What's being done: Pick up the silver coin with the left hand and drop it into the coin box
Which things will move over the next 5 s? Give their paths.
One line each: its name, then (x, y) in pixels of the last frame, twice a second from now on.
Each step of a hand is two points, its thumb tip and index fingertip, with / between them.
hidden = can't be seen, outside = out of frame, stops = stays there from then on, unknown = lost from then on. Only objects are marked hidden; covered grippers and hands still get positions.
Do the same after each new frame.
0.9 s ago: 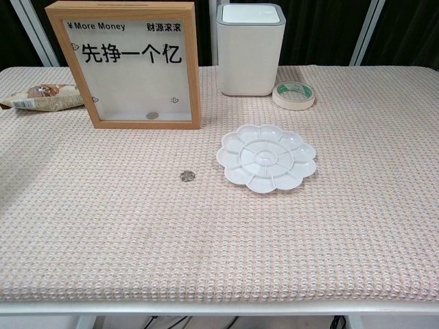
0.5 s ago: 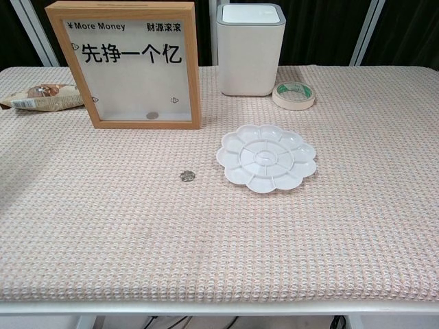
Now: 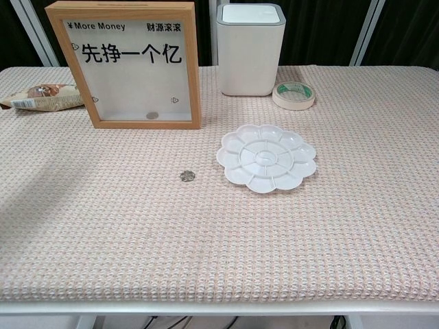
five-fingered robot hand: outside (126, 199)/(170, 112) (143, 197)/(181, 122) (163, 198)/(188, 147) (174, 195)/(189, 165) (176, 187)/(191, 168) (177, 185)/(189, 172) (179, 183)/(189, 173) (184, 181)/(190, 170) (188, 179)/(191, 168) (189, 175)/(190, 168)

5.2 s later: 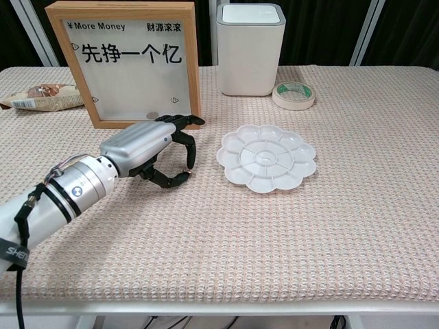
silver coin: (188, 171) (186, 169) (181, 168) (137, 155) (24, 103) hidden hidden hidden (121, 0) (127, 24) (153, 112)
five-fingered robot hand: (189, 174)/(190, 168) (187, 171)/(187, 166) (182, 170)/(181, 166) (138, 158)/(136, 153) (25, 106)/(23, 99) outside outside outside outside (118, 2)/(123, 0) outside

